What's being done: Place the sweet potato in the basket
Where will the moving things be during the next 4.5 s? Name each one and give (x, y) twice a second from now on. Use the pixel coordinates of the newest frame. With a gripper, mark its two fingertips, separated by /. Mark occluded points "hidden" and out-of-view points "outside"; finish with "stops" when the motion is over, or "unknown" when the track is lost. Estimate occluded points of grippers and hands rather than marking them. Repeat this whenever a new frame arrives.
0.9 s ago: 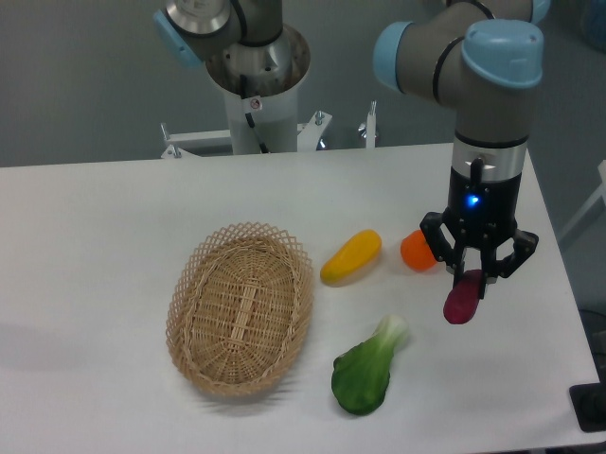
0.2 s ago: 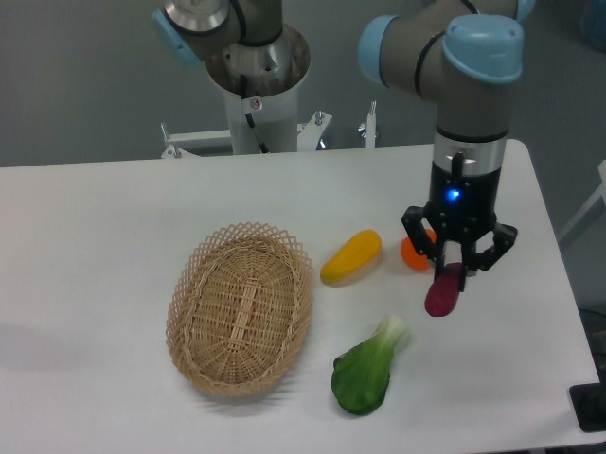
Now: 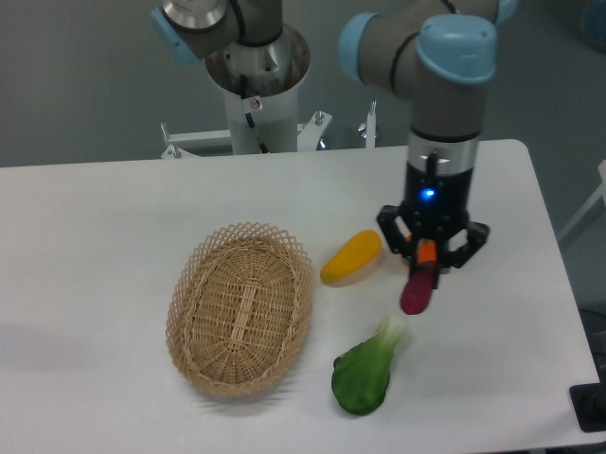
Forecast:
purple sweet potato: (419, 288) (321, 295) (251, 304) (249, 307) stops
gripper: (435, 289)/(411, 283) (333, 294)/(312, 289) (254, 303)/(237, 296) (241, 314)/(226, 306) (245, 317)/(226, 305) (261, 326)/(217, 303) (352, 330)/(298, 311) (447, 285)/(387, 262) (498, 241)/(440, 211) (503, 240)/(443, 212)

